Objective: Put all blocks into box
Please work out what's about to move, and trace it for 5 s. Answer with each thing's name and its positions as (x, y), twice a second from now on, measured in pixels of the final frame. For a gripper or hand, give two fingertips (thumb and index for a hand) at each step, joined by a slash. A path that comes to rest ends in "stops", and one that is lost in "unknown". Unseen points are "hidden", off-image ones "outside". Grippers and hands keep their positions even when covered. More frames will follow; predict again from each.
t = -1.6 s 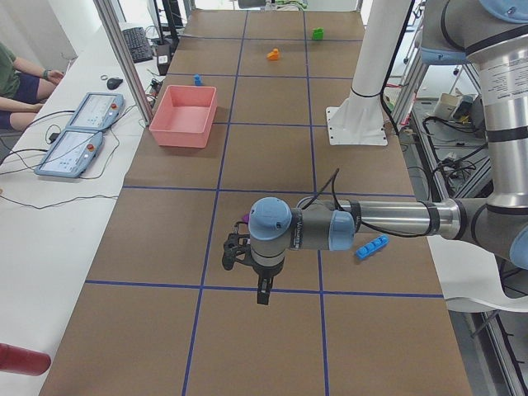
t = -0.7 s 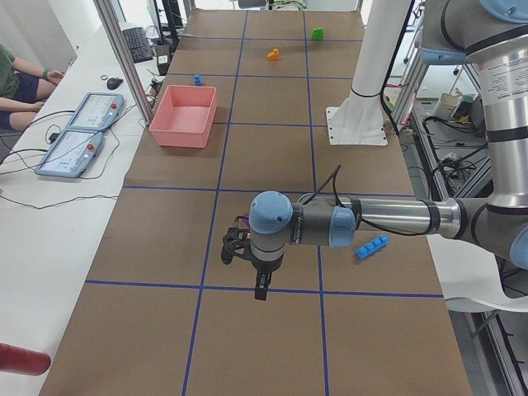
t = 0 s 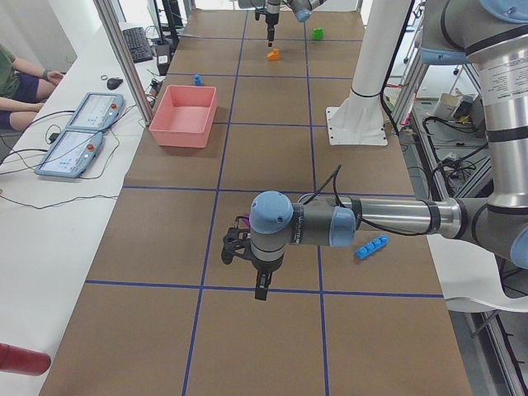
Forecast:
orange block: (273, 54) (273, 55) (273, 55) (268, 55) (262, 55) (243, 60) (217, 67) (193, 76) (195, 95) (195, 107) (194, 108)
robot's left gripper: (262, 294)/(268, 264) (262, 294)/(268, 264) (263, 295)/(269, 265) (263, 295)/(269, 265) (262, 294)/(268, 263) (249, 282)/(258, 253) (238, 280)/(249, 252) (238, 279)/(249, 250) (238, 279)/(249, 250) (236, 277)/(248, 249) (233, 265)/(247, 239)
robot's right gripper: (270, 47)/(269, 40) (272, 54)/(271, 47) (274, 58)/(273, 51) (274, 56)/(273, 54) (268, 55)/(267, 52) (245, 57)/(245, 54) (214, 64)/(216, 61) (193, 79)/(194, 75) (191, 92)/(192, 88) (191, 96)/(194, 87) (188, 90)/(192, 80)

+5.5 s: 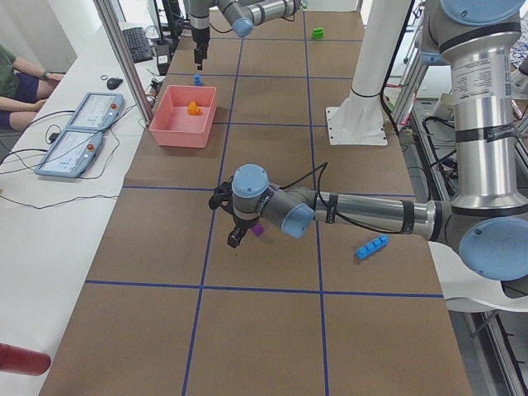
purple block: (252, 224) (252, 224) (252, 224) (252, 223) (252, 221) (251, 218) (236, 186) (208, 151) (180, 115) (176, 117) (181, 127)
hand on the right: (60, 75)/(64, 79) (44, 64)/(46, 64) (22, 48)/(20, 45) (8, 40)/(5, 33) (8, 40)/(5, 33) (8, 40)/(5, 33) (8, 40)/(5, 33) (8, 42)/(5, 36) (7, 44)/(5, 39) (8, 41)/(5, 34) (8, 35)/(3, 27)
robot's left gripper: (237, 243)/(252, 221) (244, 235)/(261, 218) (247, 232)/(264, 217) (247, 233)/(262, 220) (252, 232)/(264, 222) (256, 228)/(261, 221) (245, 192)/(246, 185) (219, 147)/(219, 140) (190, 118)/(190, 112) (180, 116)/(180, 111) (182, 118)/(185, 106)
robot's right gripper: (201, 71)/(205, 60) (232, 53)/(233, 44) (247, 48)/(246, 38) (247, 48)/(247, 38) (247, 48)/(247, 38) (247, 48)/(247, 39) (247, 49)/(247, 39) (246, 50)/(245, 40) (241, 53)/(240, 44) stops

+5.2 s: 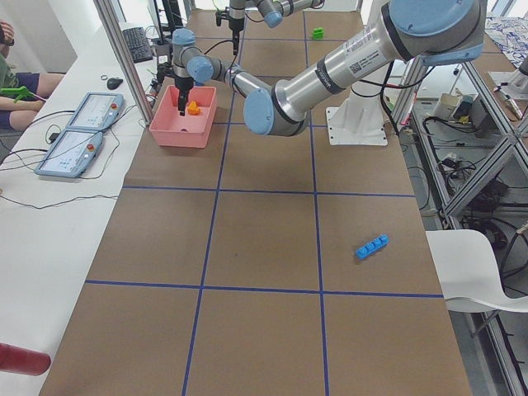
small blue block: (197, 80) (197, 80) (197, 80) (195, 78) (191, 74) (188, 76) (187, 88) (186, 100) (192, 112) (195, 117) (197, 119)
hand on the left: (36, 101)/(44, 103) (36, 101)/(44, 103) (36, 101)/(44, 103) (37, 100)/(44, 102) (39, 98)/(46, 98) (37, 96)/(45, 96) (32, 95)/(39, 97) (26, 93)/(32, 98) (17, 94)/(24, 100) (23, 89)/(29, 95) (22, 90)/(27, 96)
hand on the right: (8, 33)/(2, 24) outside outside outside outside (33, 61)/(39, 66) (38, 70)/(43, 76) (42, 78)/(46, 86) (37, 82)/(41, 91) (36, 85)/(40, 93) (33, 83)/(35, 91)
robot's left gripper: (183, 116)/(186, 103) (202, 135)/(209, 121) (224, 154)/(232, 138) stops
robot's right gripper: (236, 55)/(235, 45) (215, 66)/(216, 56) (201, 76)/(202, 67) (199, 82)/(199, 73) (199, 81)/(199, 78) (184, 68)/(185, 65) (178, 76)/(180, 73) (187, 102)/(190, 97) (194, 116)/(196, 112) (196, 119)/(198, 114) (192, 118)/(197, 106)

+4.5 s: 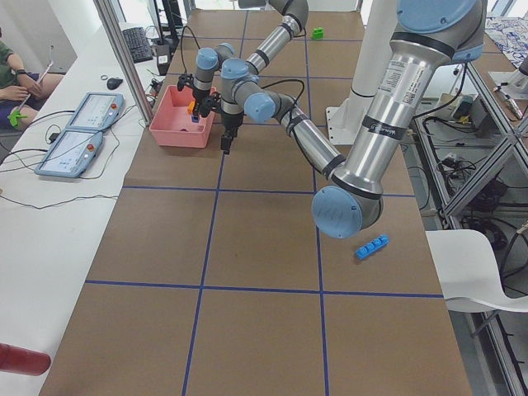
long blue block: (372, 247) (372, 247) (372, 247) (372, 247) (372, 247) (372, 247) (372, 247) (372, 247) (372, 244) (372, 237) (372, 231)
hand on the left: (23, 89)/(29, 95) (22, 90)/(27, 96) (20, 91)/(25, 97) (22, 91)/(26, 98) (24, 91)/(28, 98) (24, 87)/(28, 93) (19, 74)/(25, 79) (16, 63)/(23, 67) (23, 64)/(31, 70) (22, 64)/(28, 71) (21, 65)/(26, 72)
hand on the right: (36, 85)/(40, 93) (33, 83)/(36, 91) (30, 81)/(31, 90) (31, 80)/(32, 89) (34, 79)/(36, 88) (35, 78)/(38, 87) (35, 76)/(37, 84) (35, 75)/(36, 83) (33, 73)/(35, 80) (31, 65)/(37, 70) (30, 57)/(38, 61)
robot's left gripper: (226, 154)/(234, 138) (226, 153)/(234, 137) (236, 162)/(243, 146) (249, 185)/(254, 168) (278, 217)/(278, 198) (319, 237)/(314, 216) (345, 249)/(341, 229) (360, 259)/(356, 238) (374, 256)/(370, 238) (378, 250)/(375, 241) (378, 233)/(376, 226)
robot's right gripper: (196, 119)/(198, 114) (192, 118)/(197, 107) (189, 97)/(194, 85) (217, 74)/(219, 63) (248, 50)/(248, 41) (269, 36)/(267, 27) (284, 27)/(282, 18) (291, 25)/(288, 17) stops

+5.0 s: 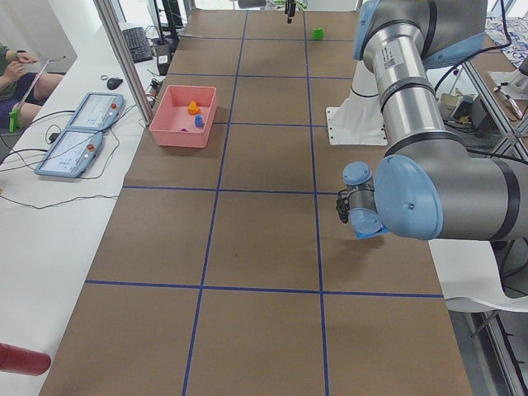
long blue block: (372, 231) (339, 195) (306, 160) (272, 129) (238, 105) (206, 84) (193, 87) (194, 109) (195, 120) stops
hand on the left: (21, 65)/(26, 72) (17, 68)/(22, 75) (14, 70)/(19, 78) (12, 72)/(17, 80) (12, 74)/(18, 82) stops
hand on the right: (30, 57)/(38, 60) (31, 68)/(37, 74) (32, 79)/(36, 87) (32, 86)/(35, 95) stops
robot's left gripper: (378, 230)/(376, 224) (357, 198)/(355, 191) (316, 163)/(314, 156) (277, 124)/(275, 117) (241, 97)/(240, 91) (210, 86)/(209, 80) (197, 89)/(196, 85) (192, 98)/(190, 93) (201, 96)/(198, 83) (210, 99)/(210, 86) (226, 140)/(233, 126)
robot's right gripper: (290, 24)/(287, 15) (288, 27)/(285, 18) (284, 33)/(281, 24) (286, 32)/(283, 24) (288, 27)/(285, 19) (288, 25)/(285, 18) (288, 26)/(285, 18) (288, 25)/(285, 18) (292, 24)/(289, 17) (302, 23)/(299, 16) (309, 24)/(306, 17)

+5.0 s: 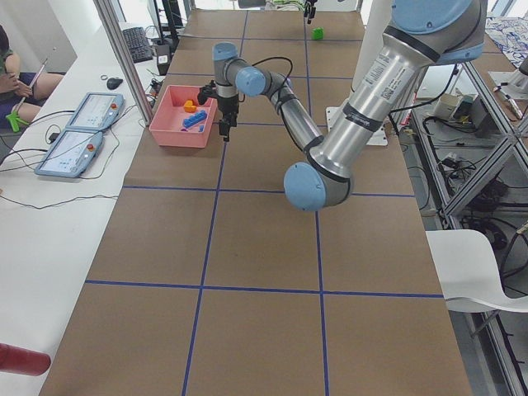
green block: (318, 34) (318, 34) (318, 34) (318, 34) (318, 34) (318, 34) (318, 33) (318, 33) (306, 33) (281, 35) (249, 44)
robot's left gripper: (227, 143)/(234, 130) (225, 173)/(237, 157) (196, 242)/(216, 220) (197, 273)/(218, 248) (199, 277)/(220, 251) (210, 290)/(228, 262) (210, 298)/(223, 268) stops
robot's right gripper: (309, 24)/(306, 17) (311, 27)/(308, 20) (313, 31)/(310, 24) (317, 35)/(313, 28) (321, 36)/(315, 29) (321, 35)/(317, 30) (320, 34)/(318, 32) (322, 34)/(320, 32) (314, 34)/(312, 33) (286, 36)/(285, 34) (252, 42)/(252, 39)

